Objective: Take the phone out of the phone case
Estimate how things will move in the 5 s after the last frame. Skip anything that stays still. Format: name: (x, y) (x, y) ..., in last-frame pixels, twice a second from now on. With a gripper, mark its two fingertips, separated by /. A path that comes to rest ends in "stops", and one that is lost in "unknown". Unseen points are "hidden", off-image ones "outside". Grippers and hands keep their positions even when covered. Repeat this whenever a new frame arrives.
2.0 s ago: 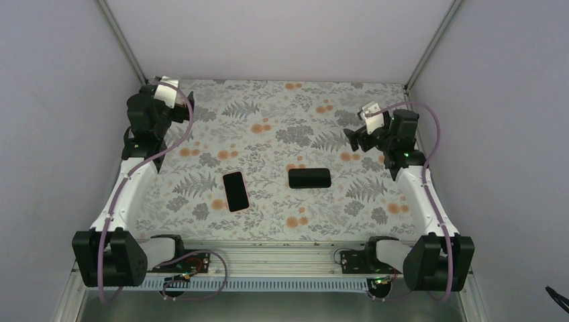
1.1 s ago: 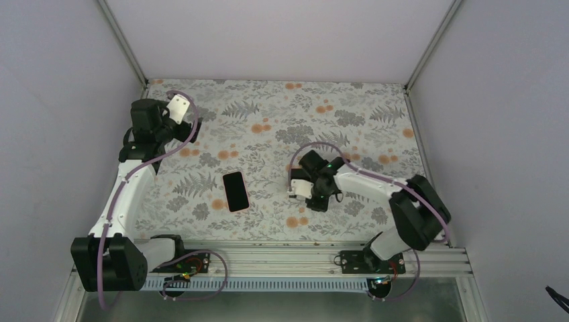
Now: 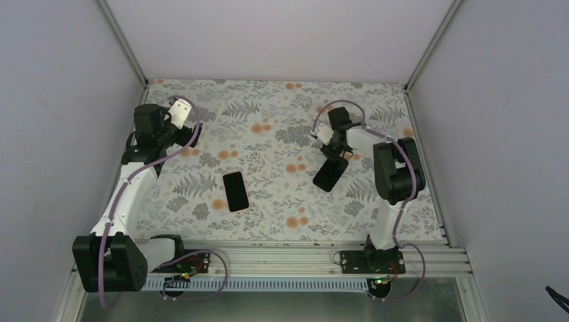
black smartphone: (330, 173) (330, 190) (328, 192) (328, 192) (328, 192) (328, 192) (312, 162) (293, 142) (288, 137) (281, 138) (273, 136)
black phone case: (330, 173) (330, 190) (328, 192) (328, 192) (328, 192) (328, 192) (312, 162) (293, 142) (288, 137) (281, 138) (273, 136)
robot's left gripper: (174, 110)/(201, 124) (176, 110)/(202, 125) (175, 109)/(202, 124) (176, 113)/(202, 127) (176, 114)/(202, 128) (181, 113)/(206, 129) (247, 110)/(259, 130) (270, 114)/(277, 123) (271, 124)/(279, 130) (281, 126)/(281, 126) (274, 129)/(275, 130)
robot's right gripper: (329, 152)/(330, 151) (344, 184)/(346, 182) (334, 190)/(351, 171) (323, 201)/(340, 184) (322, 204)/(339, 186) (327, 199)/(338, 187) (311, 171)/(324, 156) (293, 152)/(306, 135) (286, 146)/(299, 128) (280, 145)/(293, 126) (293, 157)/(308, 129)

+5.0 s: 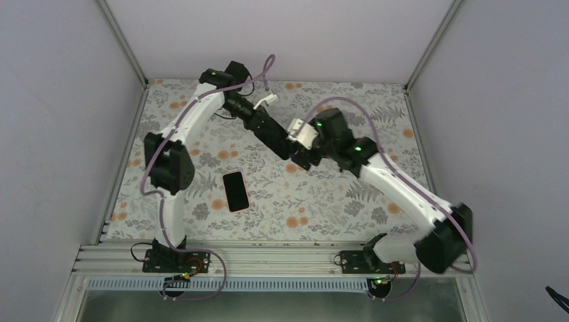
black smartphone: (273, 136) (272, 134) (273, 139) (274, 144) (271, 141) (273, 142) (270, 138) (280, 154) stops
black phone case: (273, 136) (272, 134) (273, 139) (274, 144) (271, 141) (273, 142) (270, 138) (280, 154) stops
robot's left gripper: (276, 130)/(276, 131) (272, 128)/(272, 130) (273, 135)/(274, 137) (274, 141)/(274, 143) (271, 136)/(272, 139) (274, 137)/(275, 140) (272, 134)/(272, 137) (280, 149)/(280, 152) stops
robot's right gripper: (290, 155)/(305, 128) (297, 158)/(309, 136) (293, 149)/(305, 129) (296, 138)/(308, 120) (301, 155)/(311, 136) (296, 150)/(305, 132) (293, 144)/(302, 127) (291, 114)/(304, 97) (306, 141)/(316, 123) (305, 160)/(314, 142) (302, 159)/(310, 142)

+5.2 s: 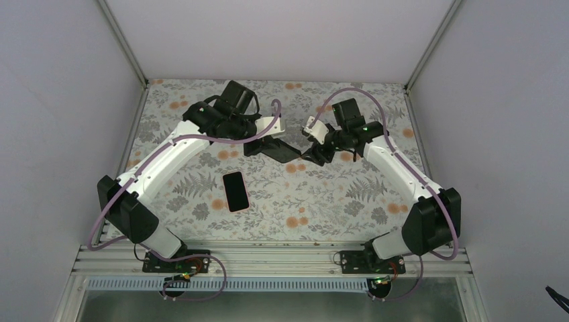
black smartphone: (278, 149) (277, 146) (276, 144) (271, 148) (266, 153) (261, 154) (270, 134) (295, 86) (308, 52) stops
black phone case: (278, 149) (277, 146) (276, 144) (271, 148) (266, 153) (261, 154) (270, 134) (295, 86) (308, 52) stops
robot's left gripper: (279, 145)/(279, 148) (278, 142)/(279, 145) (278, 141)/(278, 144) (278, 146)/(278, 149) (271, 154)/(271, 157) (263, 147)/(263, 149) (265, 94)/(270, 128) (249, 56)/(270, 93) (279, 70)/(299, 99) (293, 68)/(313, 95) (290, 61)/(313, 85)
robot's right gripper: (301, 157)/(309, 140) (301, 152)/(309, 135) (299, 147)/(308, 130) (296, 154)/(301, 135) (277, 165)/(275, 146) (269, 157)/(269, 155) (278, 143)/(278, 141) (301, 88)/(303, 87) (313, 63)/(315, 63) stops

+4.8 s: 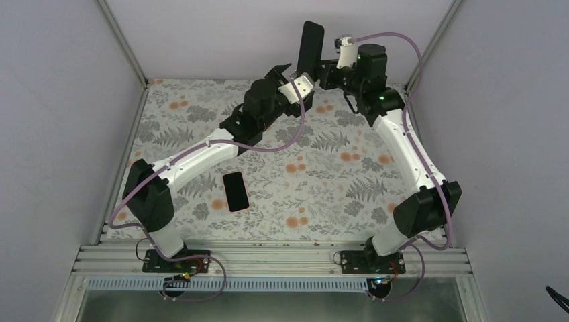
black smartphone: (310, 52) (307, 50) (302, 49) (300, 53) (302, 53) (315, 52) (318, 44) (314, 42) (314, 41) (314, 40) (310, 46)
black phone case: (310, 52) (307, 50) (302, 49) (300, 53) (302, 53) (315, 52) (318, 44) (314, 42) (314, 41) (314, 40) (310, 46)
robot's left gripper: (292, 66)/(313, 92) (289, 59)/(312, 82) (282, 59)/(305, 72) (292, 70)/(304, 75) (297, 72)/(304, 75) (307, 71)/(314, 77) (308, 69)/(312, 72) (302, 66)/(308, 69) (303, 65)/(306, 66) (301, 61)/(307, 64) (295, 59)/(298, 60)
robot's right gripper: (314, 63)/(316, 63) (313, 63)/(314, 63) (307, 62)/(309, 61) (302, 71)/(303, 70) (302, 72)/(304, 71) (315, 70)/(317, 70) (317, 66)/(318, 65) (313, 64)/(314, 63) (312, 63)/(313, 62) (312, 63)/(313, 62) (308, 67)/(309, 66)

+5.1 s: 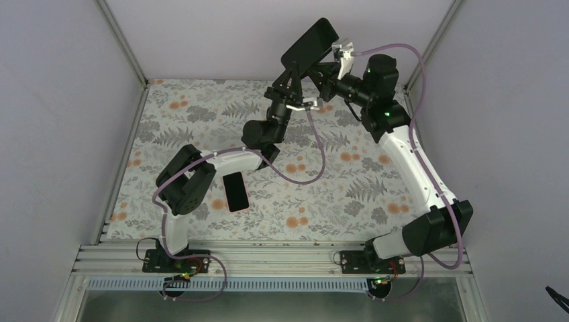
black smartphone: (309, 47) (304, 50) (236, 20) (207, 102) (193, 135) hidden hidden (211, 159) stops
black phone case: (309, 47) (309, 52) (333, 67) (317, 126) (312, 156) stops
robot's left gripper: (293, 63)/(294, 63) (292, 66)/(294, 67) (229, 38)/(231, 39) (195, 115)/(196, 116) (187, 149)/(188, 151) (191, 162)/(192, 166) (211, 154)/(213, 178) (223, 130)/(232, 156) (201, 101)/(221, 113) (208, 111)/(226, 119) (209, 112)/(227, 120)
robot's right gripper: (306, 69)/(307, 68) (308, 71)/(309, 70) (339, 84)/(341, 84) (326, 141)/(327, 141) (321, 163)/(322, 162) (321, 161)/(329, 159) (334, 145)/(353, 135) (313, 159)/(331, 137) (271, 179)/(271, 178) (226, 210)/(226, 209) (226, 208)/(226, 206)

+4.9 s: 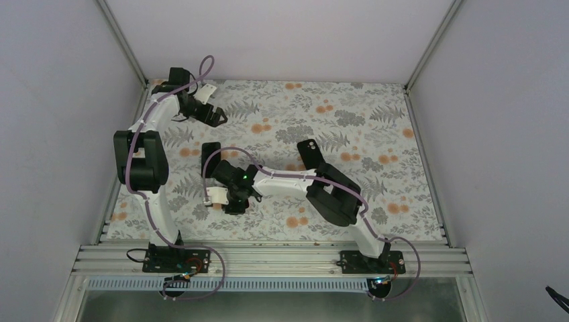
phone in pink case: (236, 191) (246, 179) (254, 170) (254, 170) (254, 170) (254, 170) (256, 169) (253, 153) (246, 137) (248, 135) (252, 138)
robot's left gripper: (209, 112)/(227, 120) (209, 116)/(227, 124) (207, 114)/(225, 123) (205, 114)/(223, 124) (204, 115)/(223, 125) (204, 116)/(222, 126) (203, 116)/(222, 126) (215, 126)/(229, 134) (232, 136)/(241, 140) (236, 135)/(237, 135) (234, 131)/(235, 132)
robot's right gripper: (225, 208)/(225, 207) (257, 191)/(258, 186) (262, 193)/(261, 166) (261, 178)/(260, 155) (263, 179)/(263, 157) (265, 182)/(264, 160) (266, 178)/(267, 161) (267, 165)/(269, 145) (258, 149)/(262, 128) (256, 148)/(260, 127) (270, 151)/(273, 127)

